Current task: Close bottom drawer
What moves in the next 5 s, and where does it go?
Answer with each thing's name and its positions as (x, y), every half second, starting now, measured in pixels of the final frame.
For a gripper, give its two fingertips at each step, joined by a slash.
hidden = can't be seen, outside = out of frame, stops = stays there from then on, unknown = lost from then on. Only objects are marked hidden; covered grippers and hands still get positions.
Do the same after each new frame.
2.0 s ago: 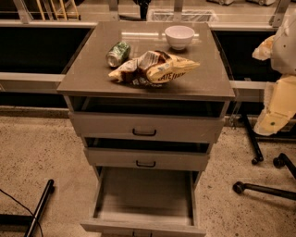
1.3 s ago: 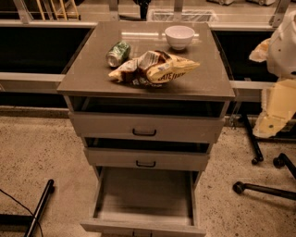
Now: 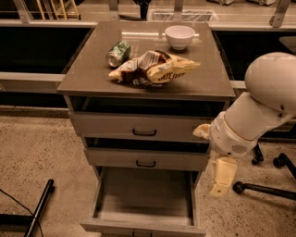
robot gripper with yellow fingers: (194, 133)/(215, 195) (181, 164)/(193, 219) (175, 173)/(184, 225) (174, 175)/(182, 224) (173, 184)/(181, 230) (173, 194)/(180, 235) (171, 216)/(177, 235) (170, 226)/(176, 235) (168, 224)/(174, 235) (165, 230)/(169, 235) (162, 235)/(163, 235)

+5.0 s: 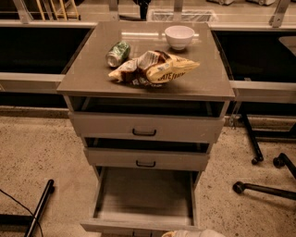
grey drawer with black handle: (145, 203) (145, 203) (145, 203) (145, 202) (145, 200) (145, 196) (146, 191) (146, 191) (146, 191) (146, 186) (147, 181)
robot gripper with yellow fingers: (162, 235)/(163, 235) (161, 235)/(162, 235) (159, 235)/(160, 235) (159, 234)/(159, 235) (159, 232)/(159, 235) (159, 230)/(159, 235) (159, 228)/(159, 235) (151, 230)/(151, 234) (151, 222)/(151, 225) (156, 211)/(154, 231) (161, 199)/(158, 235)

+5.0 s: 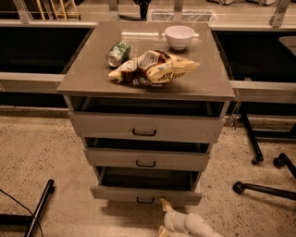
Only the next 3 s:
grey drawer with black handle: (147, 181) (147, 180) (147, 180) (147, 179) (147, 177) (147, 175) (147, 173)
robot gripper with yellow fingers: (161, 199)/(158, 235) (159, 199)/(157, 232) (154, 201)/(153, 216) (157, 200)/(157, 203) (159, 196)/(159, 205) (160, 191)/(159, 210) (164, 183)/(159, 218)

